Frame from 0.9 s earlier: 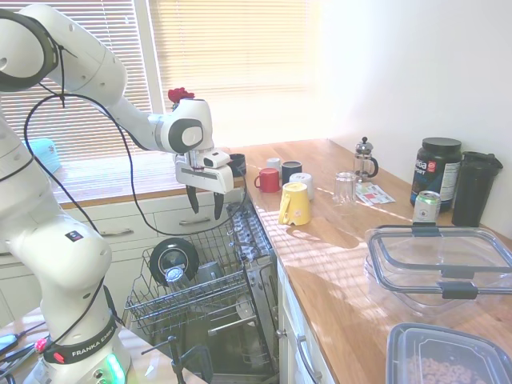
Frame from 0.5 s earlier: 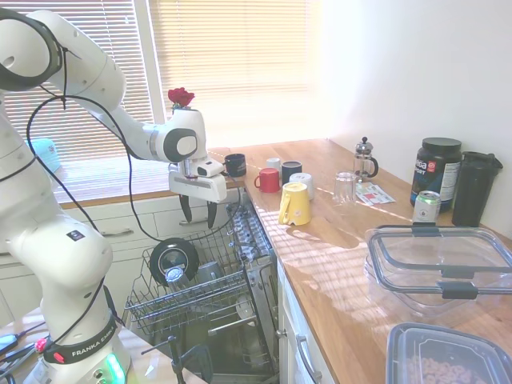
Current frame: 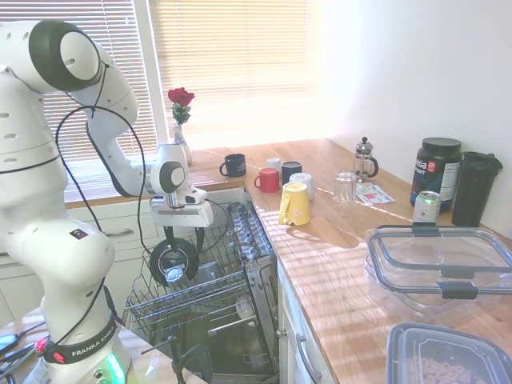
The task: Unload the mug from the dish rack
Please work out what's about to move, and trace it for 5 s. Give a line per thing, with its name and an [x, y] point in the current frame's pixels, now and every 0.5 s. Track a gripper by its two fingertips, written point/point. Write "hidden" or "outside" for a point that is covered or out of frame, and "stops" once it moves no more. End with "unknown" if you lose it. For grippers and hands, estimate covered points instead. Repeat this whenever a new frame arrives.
gray-blue mug: [210, 275] [210, 275] [210, 275] [210, 275] [210, 275] [210, 275] [211, 275] [212, 273] [211, 257] [210, 232] [208, 206]
gripper: [200, 251]/[178, 250] [211, 255]/[189, 259] [219, 267]/[197, 272] [223, 272]/[202, 277] [222, 275]/[200, 281] [219, 279]/[201, 284] [216, 280]/[206, 283] [213, 281]/[212, 281] [200, 266]/[200, 266] [182, 249]/[181, 250] [206, 214]/[206, 214]

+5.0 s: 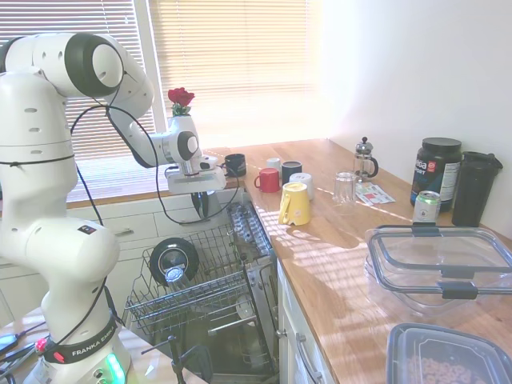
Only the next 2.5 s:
gray-blue mug: [208, 206] [236, 200] [263, 193] [269, 194] [273, 195] [274, 195]
gripper: [206, 214]/[206, 214] [236, 200]/[236, 200] [259, 202]/[259, 202] [269, 204]/[269, 204] [274, 202]/[268, 201] unknown

